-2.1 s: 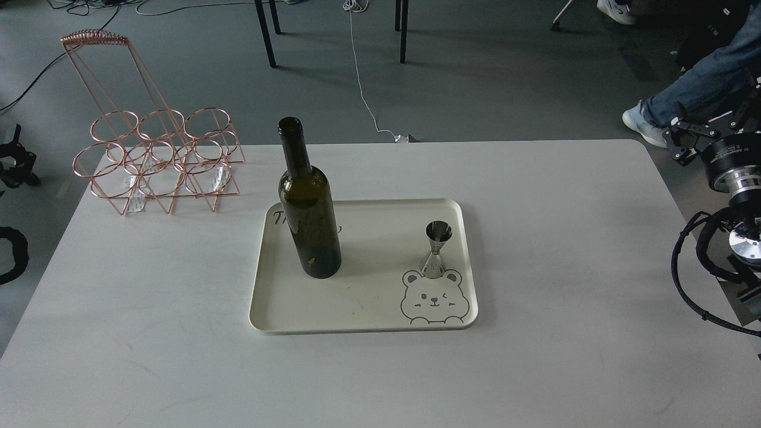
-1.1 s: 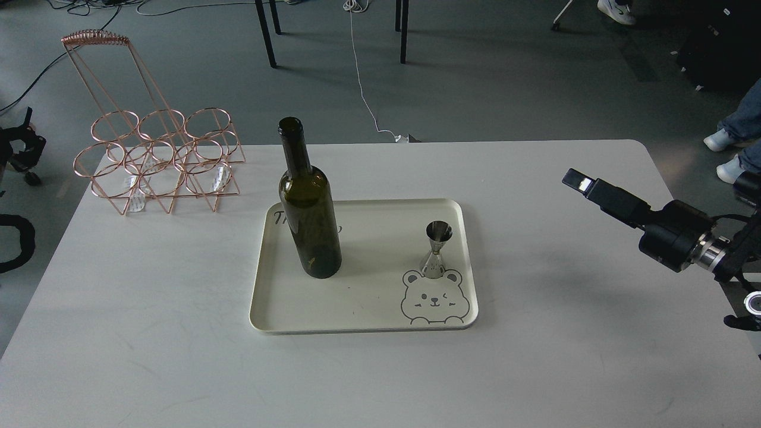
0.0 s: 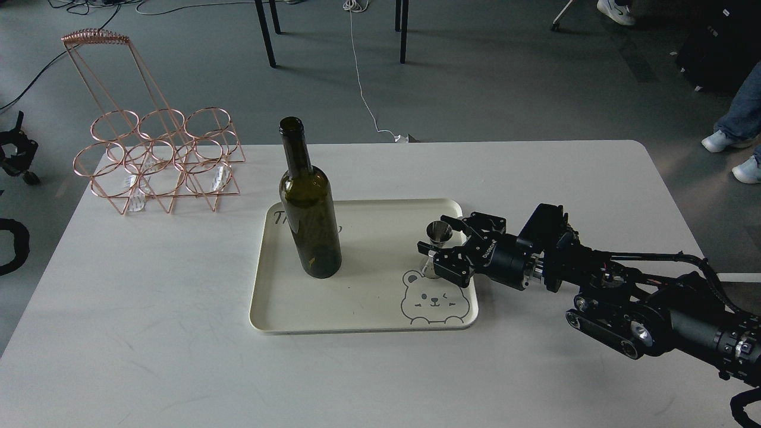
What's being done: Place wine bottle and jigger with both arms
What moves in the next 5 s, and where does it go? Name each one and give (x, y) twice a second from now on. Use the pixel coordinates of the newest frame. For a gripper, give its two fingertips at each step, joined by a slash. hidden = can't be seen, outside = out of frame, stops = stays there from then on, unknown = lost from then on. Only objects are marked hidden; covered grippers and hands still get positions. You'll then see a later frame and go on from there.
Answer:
steel jigger: (435, 250) (435, 250) (435, 250) (447, 237) (509, 210) (561, 212) (569, 226) stops
robot's left gripper: outside outside outside outside outside outside outside outside outside outside/(21, 22) (211, 115)/(175, 99)
robot's right gripper: (420, 245)/(439, 223) (416, 249)/(431, 231) (421, 248)/(429, 238) (429, 245)/(431, 242) (508, 177)/(510, 175) (560, 216)/(566, 214) (551, 224)/(584, 216) (574, 212)/(609, 201) (634, 54)/(664, 64) (679, 4)/(666, 51) (711, 9)/(671, 59)

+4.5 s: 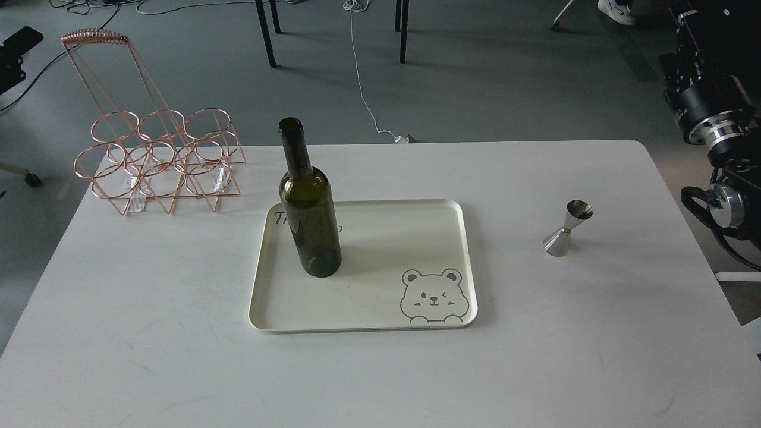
dark green wine bottle: (309, 207) (309, 207) (309, 207) (309, 207) (308, 205) (286, 185) (223, 133) (160, 81) (159, 88) (164, 97) (169, 106)
robot's left gripper: outside/(26, 24) (213, 115)/(177, 98) (258, 137)/(225, 105) (302, 161)/(273, 125) (302, 145)/(289, 130) (299, 141)/(292, 133) (235, 55)/(228, 49) outside outside outside (133, 20)/(125, 18)
robot's right gripper: (680, 4)/(666, 51) (712, 9)/(672, 59) (729, 2)/(684, 53) outside/(690, 49) outside/(696, 49) outside/(699, 49) outside/(703, 49) stops

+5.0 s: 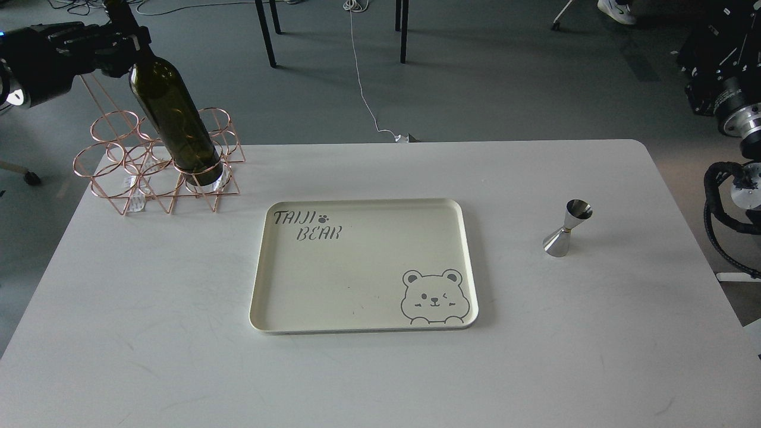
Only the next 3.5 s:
dark green wine bottle: (169, 106) (184, 125) (189, 136) stops
robot's left gripper: (134, 20)/(127, 18) (156, 53)/(147, 50) (171, 71)/(150, 64) (171, 62)/(134, 55) outside outside outside outside/(2, 135)
robot's right gripper: outside/(703, 44) outside/(705, 43) outside/(704, 44) outside/(704, 45) outside/(705, 44) outside/(725, 37) outside/(738, 70) outside/(711, 114)

